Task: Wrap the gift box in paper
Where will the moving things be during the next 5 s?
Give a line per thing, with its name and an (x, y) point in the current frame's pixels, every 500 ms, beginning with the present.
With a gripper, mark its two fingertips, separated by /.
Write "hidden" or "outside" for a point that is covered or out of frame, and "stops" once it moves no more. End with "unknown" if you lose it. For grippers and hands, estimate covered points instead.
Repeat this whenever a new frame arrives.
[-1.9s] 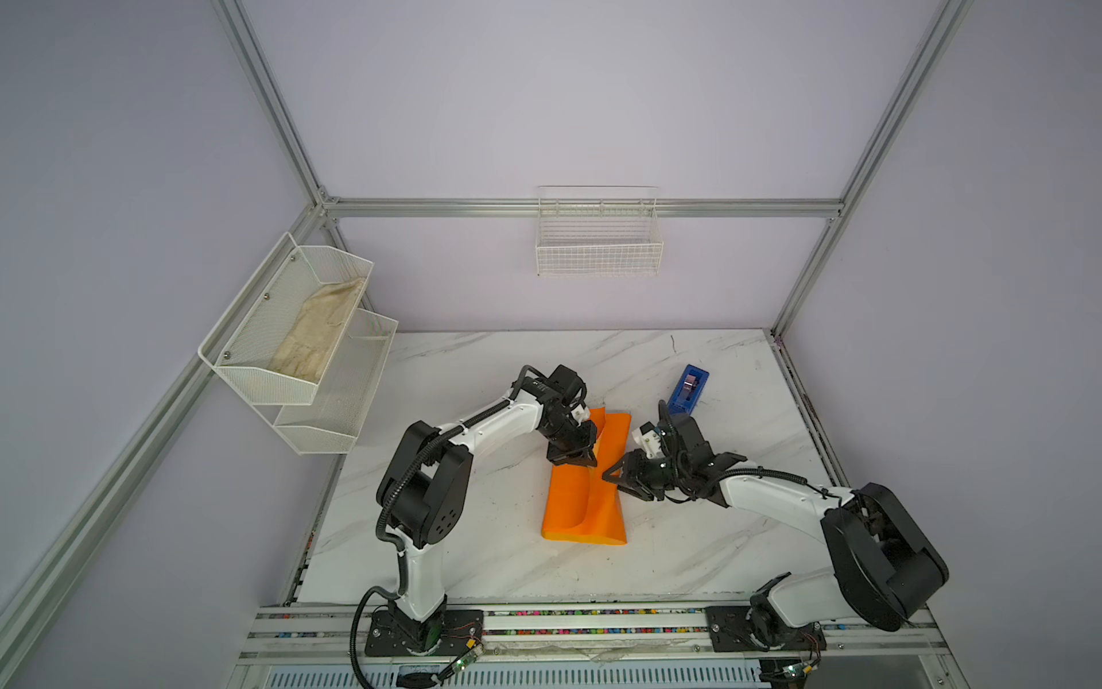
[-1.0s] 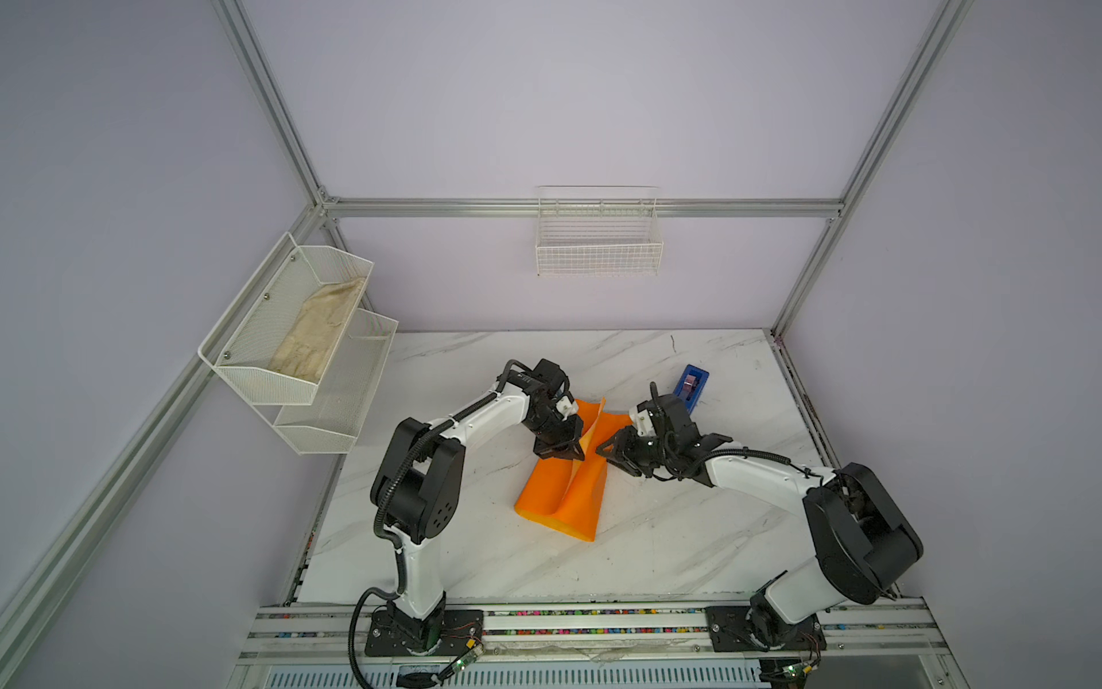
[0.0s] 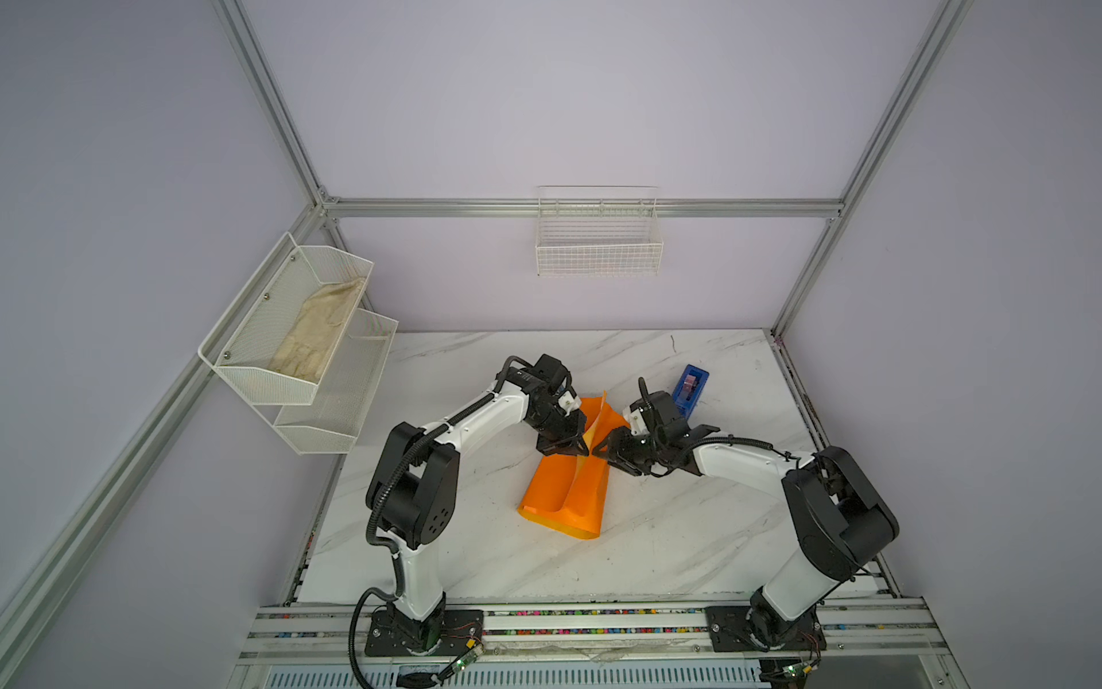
robot's right gripper: (594, 452)/(608, 461) (603, 447)/(621, 459) (614, 457)/(628, 466) (611, 458)/(623, 466) (619, 447)/(627, 453) (604, 451)/(606, 454) (604, 451)/(607, 454) (633, 418)/(637, 422) (693, 377)/(698, 385) (685, 393)/(690, 403) (679, 395)/(680, 400)

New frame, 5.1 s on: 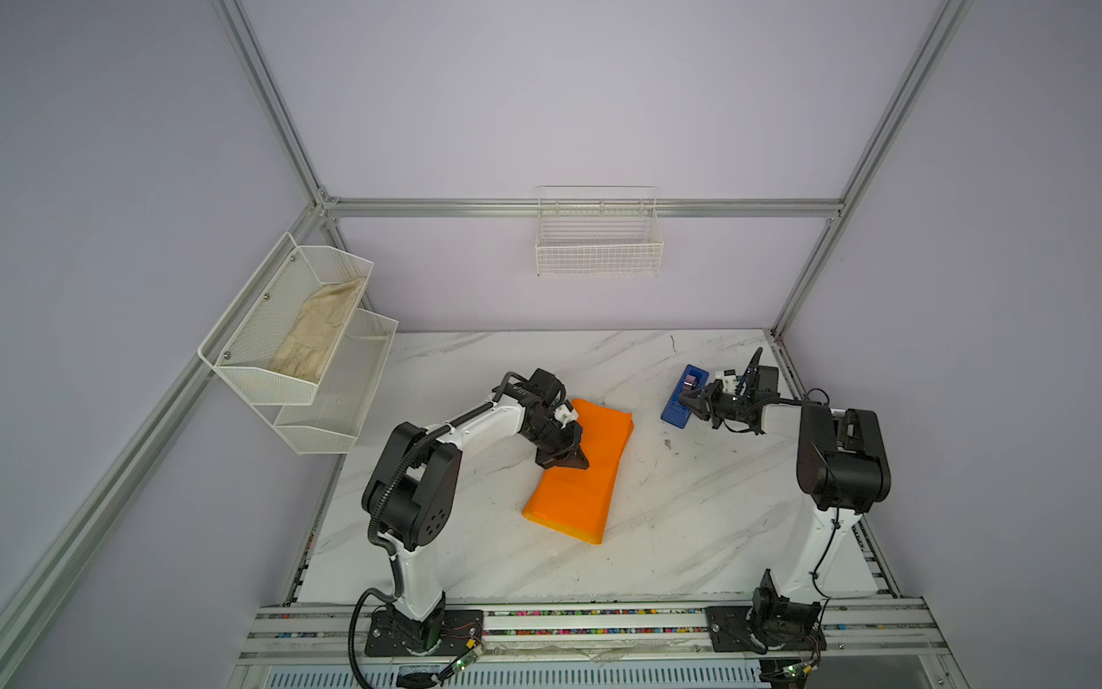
robot's left gripper: (586, 466)/(587, 465) (586, 465)/(587, 465) (586, 465)/(587, 465) (585, 465)/(586, 465) (585, 466)/(586, 465) (585, 466)/(586, 465) (585, 466)/(586, 466) (584, 466)/(585, 466) (583, 465)/(584, 465) (595, 444)/(596, 443) (602, 452)/(603, 452)
robot's right gripper: (678, 396)/(679, 399) (677, 391)/(677, 391) (666, 423)/(666, 424) (672, 450)/(673, 450) (624, 431)/(625, 431) (594, 455)/(594, 456) (597, 469)/(598, 469) (607, 476)/(607, 476) stops

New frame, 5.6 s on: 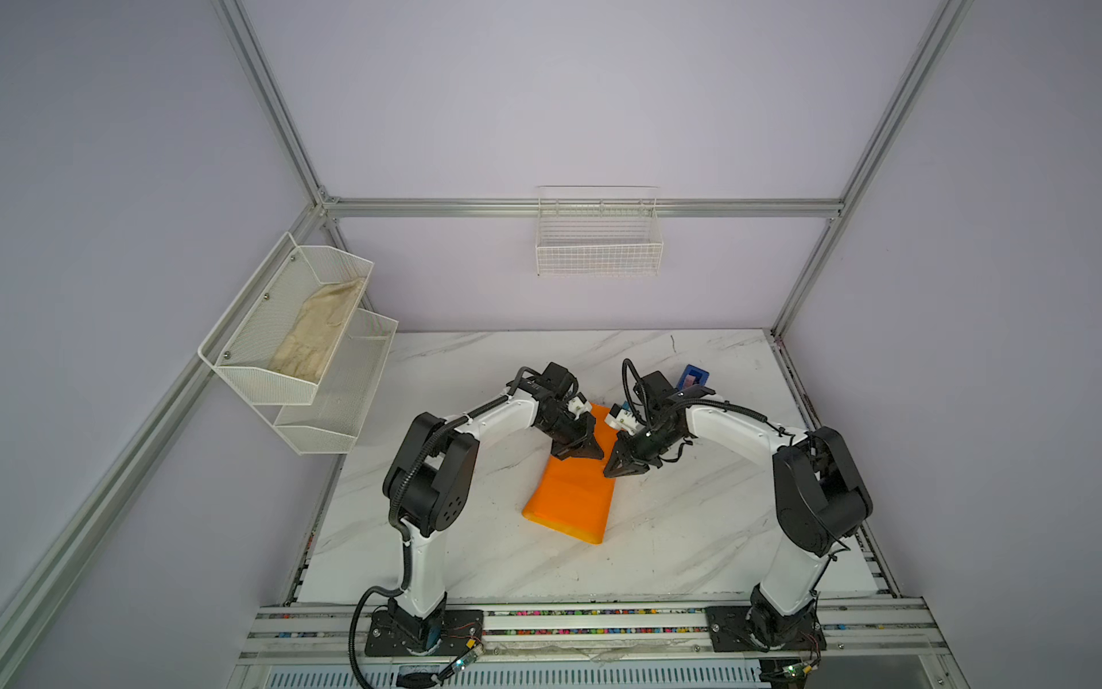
robot's left gripper: (602, 457)/(603, 457) (601, 458)/(602, 458) (601, 458)/(602, 458) (601, 458)/(601, 458) (600, 459)/(601, 458) (599, 459)/(600, 458) (598, 459)/(599, 459) (598, 459)/(599, 459) (597, 460)/(598, 459) (597, 460)/(598, 460) (603, 415)/(617, 411)
robot's right gripper: (605, 473)/(609, 474) (626, 468)/(633, 469) (604, 457)/(605, 457) (619, 478)/(619, 478) (615, 477)/(616, 478) (625, 493)/(625, 493) (615, 479)/(616, 480) (609, 462)/(609, 462) (615, 464)/(616, 464) (611, 467)/(612, 467) (612, 456)/(626, 463)

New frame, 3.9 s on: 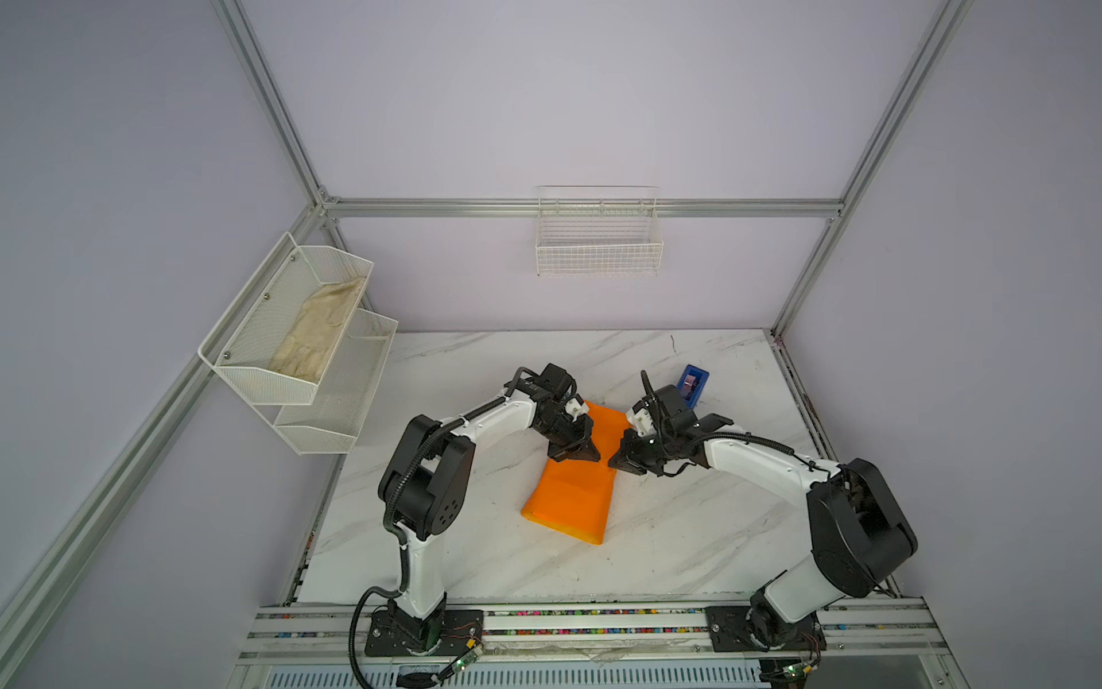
orange wrapping paper around gift box: (580, 472) (580, 472) (580, 472) (578, 469) (569, 453) (560, 437) stops
robot's left gripper: (598, 460)/(598, 459) (597, 460)/(598, 460) (602, 431)/(610, 428) (548, 421)/(578, 417) (542, 451)/(567, 444) (532, 445)/(555, 435) (529, 433)/(551, 424) (513, 447)/(538, 440) (510, 460)/(537, 453) (508, 455)/(535, 450) (513, 462)/(540, 458)
robot's right gripper: (611, 463)/(612, 464) (609, 464)/(610, 464) (614, 458)/(624, 463) (606, 454)/(633, 471) (592, 457)/(611, 473) (567, 424)/(583, 436) (571, 414)/(589, 425) (584, 422)/(603, 430) (580, 434)/(600, 439) (577, 436)/(598, 438) (577, 446)/(601, 444)

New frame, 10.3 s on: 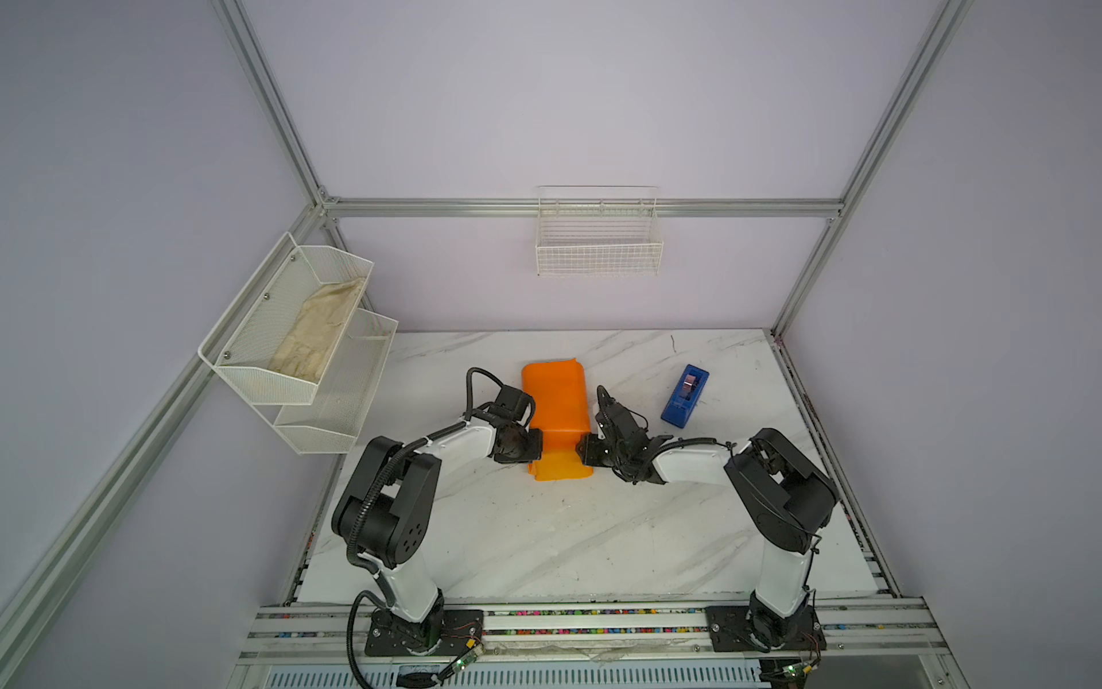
robot's left gripper: (534, 454)/(536, 454) (536, 456)/(537, 456) (532, 456)/(542, 456) (526, 456)/(540, 456) (534, 450)/(535, 451) (531, 446)/(543, 447) (517, 432)/(530, 431) (520, 446)/(532, 446) (523, 453)/(533, 452) (529, 450)/(534, 450) (533, 450)/(534, 450)
robot's right gripper: (577, 448)/(587, 449) (583, 445)/(584, 445) (584, 446)/(585, 446) (584, 447)/(585, 447) (587, 449)/(588, 449) (587, 449)/(595, 450) (580, 415)/(589, 416) (565, 423)/(569, 423) (567, 421)/(572, 421) stops

